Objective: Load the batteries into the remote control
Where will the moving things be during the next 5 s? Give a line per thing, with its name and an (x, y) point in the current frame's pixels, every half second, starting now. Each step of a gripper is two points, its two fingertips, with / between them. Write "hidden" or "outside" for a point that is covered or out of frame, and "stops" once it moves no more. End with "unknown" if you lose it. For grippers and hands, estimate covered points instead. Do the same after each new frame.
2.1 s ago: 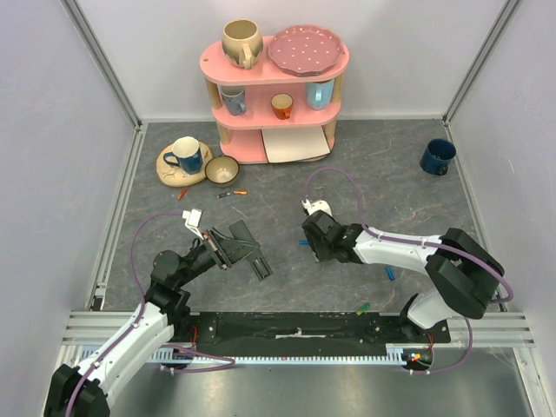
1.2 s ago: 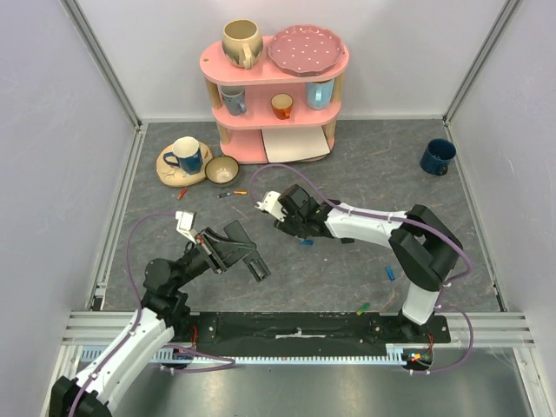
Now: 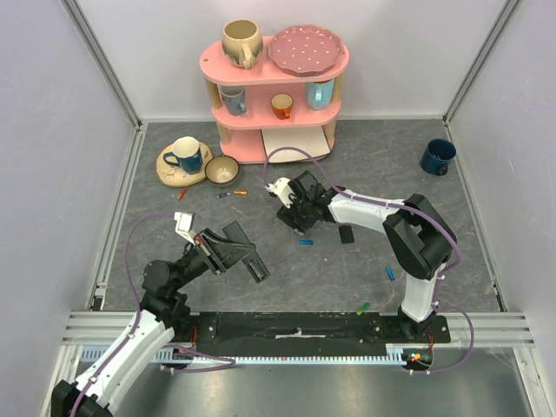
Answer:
black remote control: (247, 252) (246, 251) (245, 251) (244, 251) (244, 251) (245, 251) (246, 251) (248, 250) (251, 248) (263, 244) (271, 239)
black battery: (300, 231) (301, 225) (300, 226) (300, 226) (302, 227) (304, 227) (302, 224) (303, 224) (307, 226) (301, 233) (286, 250)
robot's left gripper: (254, 244)/(254, 245) (253, 243)/(253, 244) (252, 242)/(252, 244) (252, 243)/(252, 244) (252, 243)/(252, 244) (253, 243)/(253, 244) (253, 243)/(253, 244) (254, 243)/(254, 244) (258, 241)/(258, 241) (270, 238)/(270, 238) (278, 233)/(278, 232)
robot's right gripper: (296, 230)/(306, 215) (295, 211)/(310, 206) (296, 218)/(309, 219) (298, 222)/(308, 223) (303, 221)/(308, 222) (305, 222)/(307, 222) (302, 218)/(304, 218) (302, 218)/(303, 218) (308, 224)/(308, 224) (298, 225)/(298, 225) (282, 242)/(282, 242)

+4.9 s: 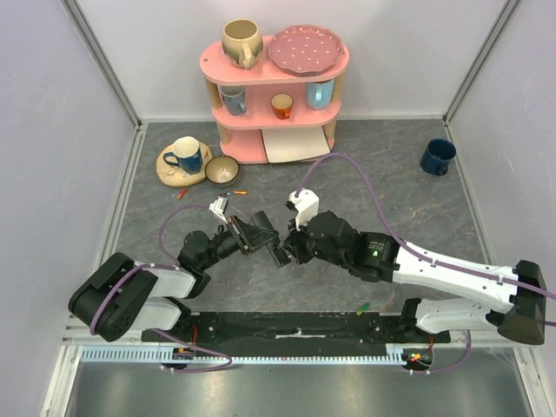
black battery: (287, 250) (282, 252) (281, 252) (280, 252) (279, 253) (273, 251) (271, 252) (271, 252) hidden hidden hidden
robot's left gripper: (278, 233)/(278, 232) (280, 231)/(280, 230) (281, 230)/(281, 229) (281, 229)/(281, 228) (281, 229)/(281, 228) (276, 224)/(276, 224) stops
robot's right gripper: (283, 242)/(283, 242) (279, 242)/(279, 242) (279, 241)/(279, 241) (277, 243)/(277, 243) (277, 244)/(277, 244) (272, 245)/(272, 245) (270, 246)/(270, 246) (270, 247)/(271, 246) (269, 249)/(274, 246) (268, 250)/(278, 246) (265, 251)/(280, 244)

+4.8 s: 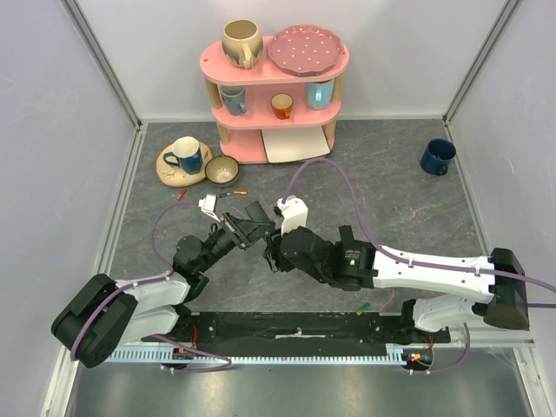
black remote control: (264, 231) (265, 231) (265, 232) (268, 234) (273, 234) (276, 231) stops
robot's left gripper: (274, 222)/(274, 222) (274, 222)/(274, 221) (274, 223)/(274, 223) (275, 225)/(276, 225) (282, 227)/(282, 226) stops
robot's right gripper: (265, 251)/(279, 244) (263, 247)/(280, 240) (267, 243)/(285, 235) (285, 223)/(306, 217) (285, 235)/(302, 230) (281, 244)/(296, 237) (278, 243)/(289, 239) (278, 245)/(287, 242) stops

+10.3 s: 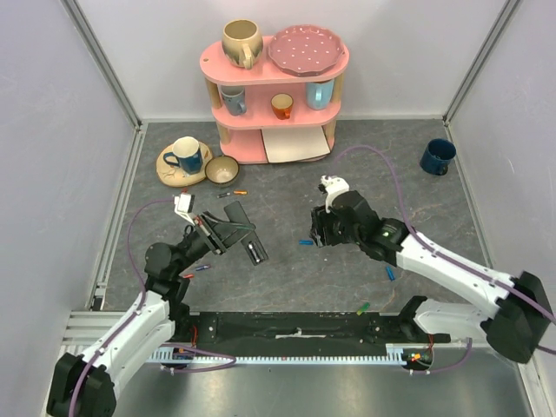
black remote control: (246, 233) (249, 240) (251, 247) stops
black battery: (254, 253) (255, 260) (255, 266) stops
robot's left gripper: (254, 225)/(254, 225) (260, 237)/(260, 237) (259, 240)/(259, 240) stops
robot's right gripper: (311, 234)/(326, 227) (310, 246)/(324, 238) (305, 245)/(316, 237) (306, 244)/(312, 239) (307, 241)/(307, 241) (311, 243)/(312, 242) (314, 242)/(314, 242) (311, 242)/(319, 238) stops

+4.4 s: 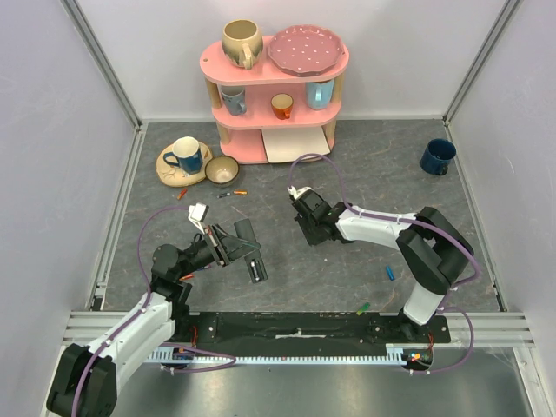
black remote control: (251, 250) (251, 250) (251, 250) (253, 250) (269, 240) (275, 234) (275, 234) (275, 234) (275, 236) (276, 238) (278, 240)
black battery: (255, 270) (255, 270) (255, 270) (257, 269) (272, 259) (279, 253) (280, 252) (281, 252) (281, 254) stops
blue battery: hidden hidden hidden hidden (292, 237) (289, 246) (287, 250) (287, 252) stops
robot's left gripper: (259, 244)/(259, 244) (259, 244)/(259, 244) (259, 244)/(259, 244) (262, 243)/(262, 243) (277, 234)/(277, 233) (283, 228)/(283, 227) (283, 228)/(284, 227) (284, 227)/(284, 226) (284, 231)/(284, 230) stops
robot's right gripper: (313, 239)/(314, 238) (312, 239)/(316, 237) (312, 240)/(314, 239) (317, 240)/(317, 240) (295, 240)/(295, 240) (292, 250)/(292, 250) (291, 254)/(291, 254) stops

